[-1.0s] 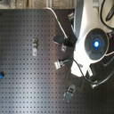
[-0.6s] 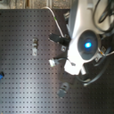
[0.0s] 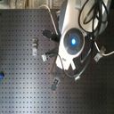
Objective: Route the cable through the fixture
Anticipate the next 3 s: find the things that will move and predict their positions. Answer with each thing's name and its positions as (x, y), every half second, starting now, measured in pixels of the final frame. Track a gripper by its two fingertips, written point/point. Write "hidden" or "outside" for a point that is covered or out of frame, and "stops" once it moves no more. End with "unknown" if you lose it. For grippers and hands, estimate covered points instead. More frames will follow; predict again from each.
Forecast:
white cable with colored tape marks: (72, 45) (70, 41) (69, 42) (68, 42) (69, 41) stops
robot's right gripper: (66, 48)/(66, 47) (62, 45)/(63, 44) (59, 45)/(60, 44) (60, 44)/(60, 43) (60, 42)/(60, 41) (60, 41)/(60, 40) (60, 39)/(60, 38)

